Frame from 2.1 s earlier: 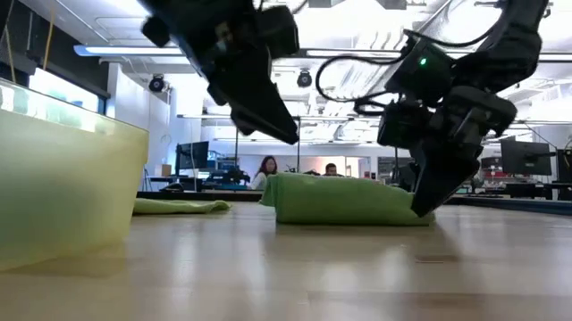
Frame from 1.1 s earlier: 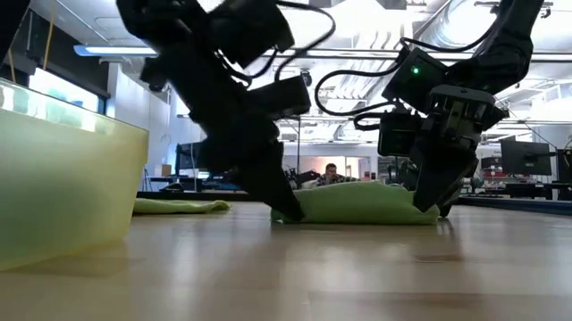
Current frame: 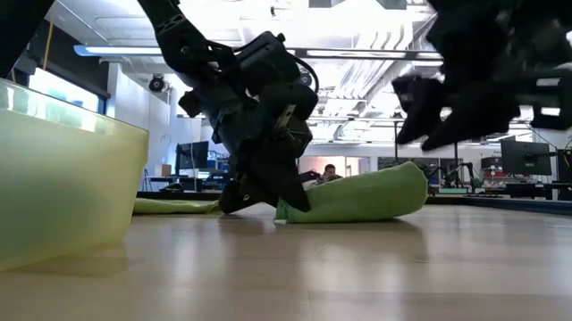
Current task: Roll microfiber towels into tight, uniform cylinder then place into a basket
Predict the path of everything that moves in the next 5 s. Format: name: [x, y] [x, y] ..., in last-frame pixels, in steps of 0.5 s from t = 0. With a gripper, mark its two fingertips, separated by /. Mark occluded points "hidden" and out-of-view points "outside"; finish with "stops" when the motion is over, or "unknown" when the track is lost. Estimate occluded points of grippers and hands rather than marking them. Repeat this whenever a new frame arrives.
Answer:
rolled green microfiber towel: [352, 196] [348, 204] [347, 201] [350, 198] [365, 204] [360, 208] [352, 207] [344, 203] [343, 203] [339, 203] [335, 203]
robot's left gripper: [294, 233]/[297, 230] [297, 232]/[300, 229] [285, 198]/[291, 188] [310, 144]/[310, 142] [317, 196]/[319, 209] [315, 232]/[319, 231] [306, 221]/[307, 219] [278, 234]/[279, 233] [284, 233]/[285, 232] [291, 228]/[292, 224] [279, 207]/[281, 197]
robot's right gripper: [419, 144]/[398, 140] [413, 220]/[393, 208] [412, 235]/[408, 232] [418, 233]/[418, 233] [428, 229]/[427, 230] [427, 228]/[426, 230] [430, 223]/[427, 225] [461, 161]/[430, 166] [440, 180]/[409, 171] [419, 229]/[395, 219] [418, 241]/[410, 239]

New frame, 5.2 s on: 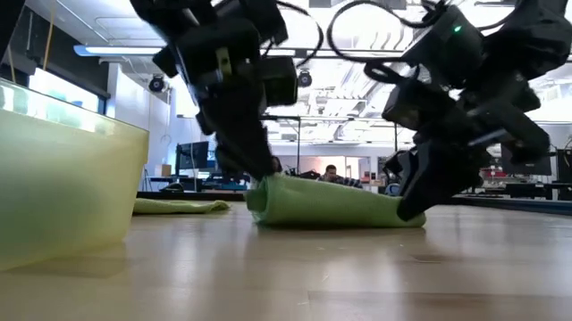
rolled green microfiber towel: [333, 203] [342, 203] [350, 202] [353, 202] [352, 202] [354, 206] [352, 205] [349, 202] [347, 200] [343, 202] [340, 203]
robot's left gripper: [270, 186]/[269, 175] [280, 169]/[275, 167] [305, 166]/[299, 178] [304, 187]/[302, 201] [306, 169]/[301, 182] [304, 214]/[302, 228] [301, 233]/[302, 232] [298, 220]/[299, 219] [299, 219]/[300, 218] [300, 218]/[301, 216] [297, 192]/[301, 179]
robot's right gripper: [416, 240]/[415, 240] [420, 229]/[419, 230] [424, 228]/[424, 229] [424, 228]/[424, 229] [424, 228]/[424, 230] [423, 228]/[423, 229] [429, 224]/[426, 231] [442, 159]/[425, 161] [419, 175]/[399, 169] [430, 222]/[401, 209] [408, 229]/[401, 226]

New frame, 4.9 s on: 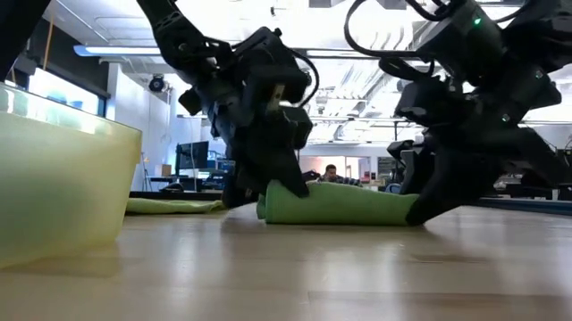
rolled green microfiber towel: [340, 204] [340, 199] [350, 198] [354, 204] [356, 202] [356, 195] [354, 198] [350, 207] [353, 204] [356, 201] [358, 200]
robot's left gripper: [299, 207]/[303, 197] [293, 136]/[289, 121] [312, 139]/[309, 142] [305, 187]/[301, 202] [298, 227]/[301, 229] [295, 228]/[296, 227] [296, 227]/[298, 225] [296, 215]/[299, 211] [285, 167]/[283, 157] [326, 122]/[327, 123] [352, 154]/[355, 157]
robot's right gripper: [411, 229]/[400, 224] [416, 231]/[414, 232] [423, 224]/[422, 226] [419, 222]/[418, 224] [421, 210]/[417, 217] [422, 144]/[404, 148] [413, 161]/[396, 157] [438, 232]/[412, 223] [424, 234]/[417, 232] [428, 227]/[427, 229] [423, 219]/[423, 221]

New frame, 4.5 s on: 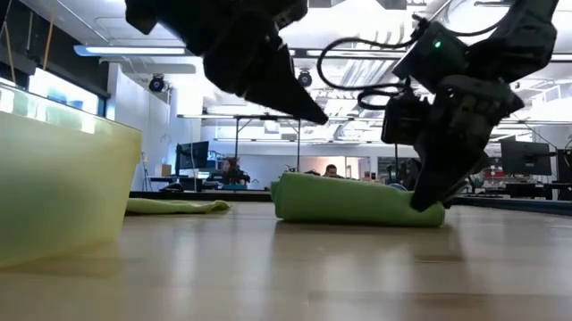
rolled green microfiber towel: [356, 201] [358, 200] [361, 205] [361, 207] [361, 208] [359, 203] [323, 174] [194, 53] [36, 18] hidden hidden
robot's left gripper: [326, 122]/[327, 123] [352, 154]/[355, 157] [362, 202]/[367, 208] [382, 187]/[387, 193] [368, 208]/[373, 225] [354, 234]/[359, 239] [330, 210]/[330, 210] [213, 43]/[212, 42] outside outside outside
robot's right gripper: [428, 227]/[427, 229] [423, 219]/[423, 221] [420, 218]/[419, 220] [420, 218]/[420, 221] [420, 218]/[420, 220] [429, 198]/[424, 209] [477, 175]/[460, 190] [466, 191]/[452, 200] [449, 193]/[439, 201] [445, 193]/[434, 200] [443, 192]/[433, 199]

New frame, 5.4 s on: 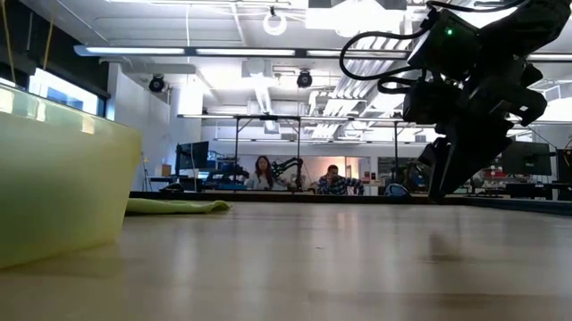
loose green microfiber towel: [165, 207] [165, 207] [165, 207] [165, 207] [192, 208] [218, 210] [240, 211] [242, 211] [252, 211] [263, 211] [272, 211]
robot's left gripper: outside outside [160, 110]/[160, 110] [192, 163]/[201, 169] [175, 207]/[182, 217] [246, 213]/[258, 217] [370, 164]/[383, 159] [276, 168]/[286, 170] [232, 203]/[245, 205] [292, 216]/[306, 215] [348, 183]/[360, 182]

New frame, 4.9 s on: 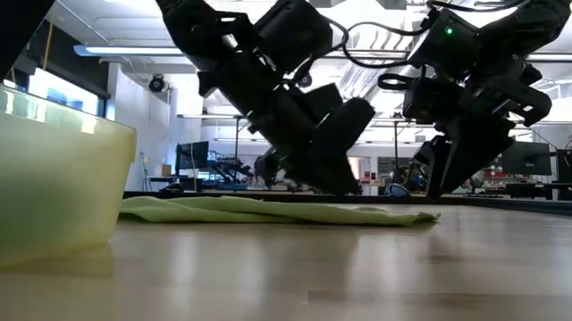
loose green microfiber towel: [272, 211] [272, 211] [272, 211] [272, 211] [275, 211] [278, 211] [282, 211] [287, 211] [307, 198] [330, 181] [356, 159]
robot's left gripper: [344, 196]/[357, 194] [325, 109]/[329, 104] [225, 163]/[225, 162] [203, 209]/[202, 209] [210, 213]/[212, 213] [220, 213]/[221, 213] [227, 212]/[228, 212] [250, 195]/[252, 194] [310, 161]/[309, 161] [353, 122]/[350, 120] [354, 121]/[351, 120]
robot's right gripper: [444, 190]/[432, 197] [444, 189]/[431, 196] [438, 185]/[424, 192] [402, 145]/[396, 161] [418, 196]/[428, 205] [425, 216]/[435, 223] [426, 222]/[430, 225] [433, 225]/[433, 225] [397, 153]/[397, 153] [382, 84]/[382, 84] [368, 28]/[368, 28]

